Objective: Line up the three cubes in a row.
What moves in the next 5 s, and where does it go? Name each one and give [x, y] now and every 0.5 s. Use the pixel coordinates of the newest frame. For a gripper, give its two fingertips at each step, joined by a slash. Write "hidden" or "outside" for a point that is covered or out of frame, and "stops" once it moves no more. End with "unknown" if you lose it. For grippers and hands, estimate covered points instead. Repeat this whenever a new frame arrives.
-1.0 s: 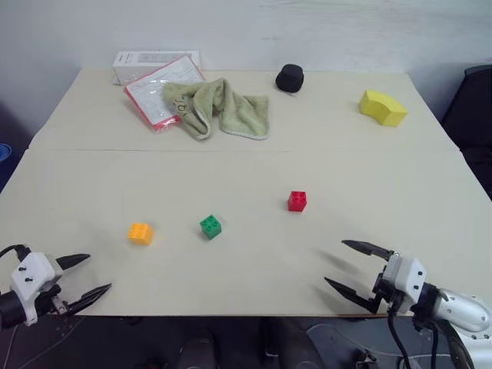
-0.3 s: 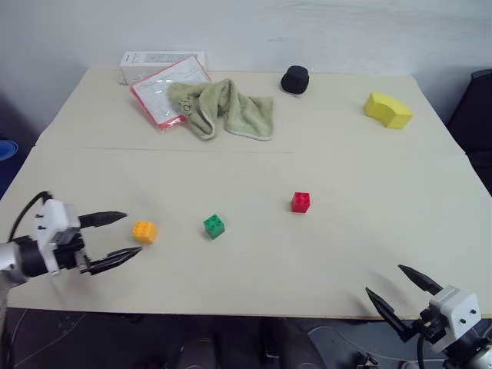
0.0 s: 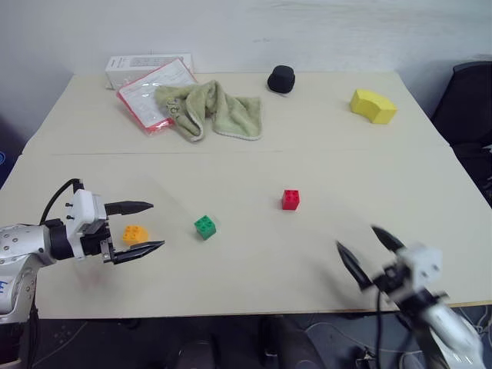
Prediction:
red cube: [291, 200] [294, 199] [293, 198] [297, 239] [296, 251] stops
green cube: [205, 227] [208, 226] [204, 226] [207, 225] [209, 225] [212, 224] [212, 224] [211, 224] [221, 228] [254, 251] [253, 251]
orange cube: [135, 235] [137, 234] [134, 235] [137, 234] [139, 232] [141, 231] [143, 231] hidden hidden [146, 228] [146, 228]
left gripper: [154, 205]/[165, 242] [163, 211]/[172, 247] [160, 216]/[169, 252] [159, 214]/[170, 250] [126, 220]/[139, 253] [85, 227]/[101, 258] [148, 211]/[163, 243] [208, 208]/[221, 228] [231, 221]/[234, 237] [265, 245]/[264, 264] [260, 234]/[258, 273]
right gripper: [371, 225]/[336, 241] [303, 184]/[271, 193] [303, 192]/[284, 194] [291, 228]/[286, 249] [300, 234]/[300, 263] [316, 224]/[314, 265] [337, 217]/[324, 258] [334, 209]/[317, 251] [337, 215]/[317, 255] [347, 221]/[326, 261] [344, 227]/[324, 268]

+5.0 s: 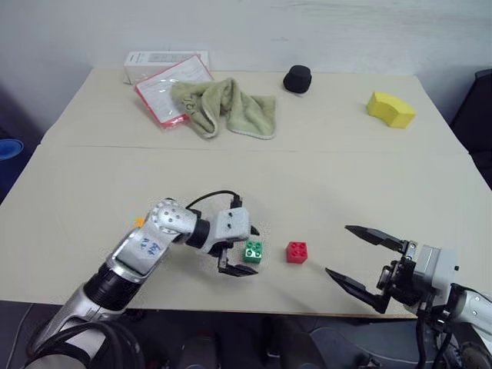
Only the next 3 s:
orange cube: [146, 228] [144, 231] [149, 228] [145, 231] [151, 232] [181, 248] [199, 257]
left gripper: [260, 234]/[258, 273] [183, 196]/[191, 236] [50, 251]/[79, 268] [129, 216]/[161, 225] [147, 224]/[165, 227] [187, 240]/[192, 252] [211, 249]/[208, 268]
right gripper: [344, 227]/[324, 268] [323, 221]/[308, 266] [298, 223]/[285, 271] [300, 224]/[288, 271] [301, 222]/[288, 267] [317, 218]/[301, 261] [326, 217]/[308, 258]

